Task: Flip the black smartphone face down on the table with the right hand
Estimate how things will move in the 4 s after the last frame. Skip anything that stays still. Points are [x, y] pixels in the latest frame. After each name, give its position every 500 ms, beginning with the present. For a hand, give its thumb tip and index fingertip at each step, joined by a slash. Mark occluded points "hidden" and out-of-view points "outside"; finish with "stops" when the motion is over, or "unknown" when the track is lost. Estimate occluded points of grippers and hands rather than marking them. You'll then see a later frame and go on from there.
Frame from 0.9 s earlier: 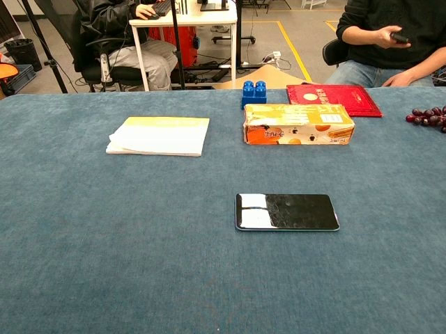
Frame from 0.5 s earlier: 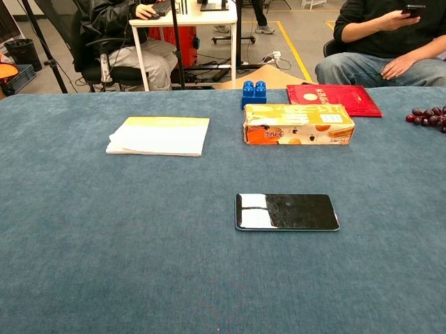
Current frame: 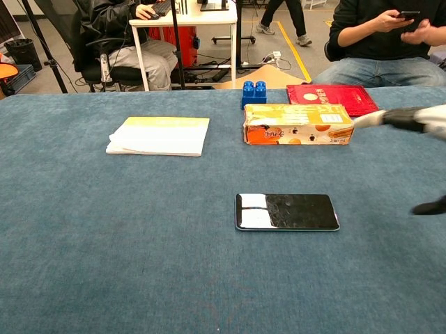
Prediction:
black smartphone with teal back: [286, 212] [286, 212] [286, 212] [286, 212] [286, 211] [286, 212] [283, 215] [279, 204] [276, 192]
five-fingered robot hand: [413, 211]/[354, 124] [305, 244]/[252, 183] [295, 244]/[248, 190] [302, 232]/[257, 182] [299, 233]/[256, 185] [298, 233]/[258, 191] [295, 234]/[260, 199] [288, 213]/[265, 191] [293, 166]/[273, 156]

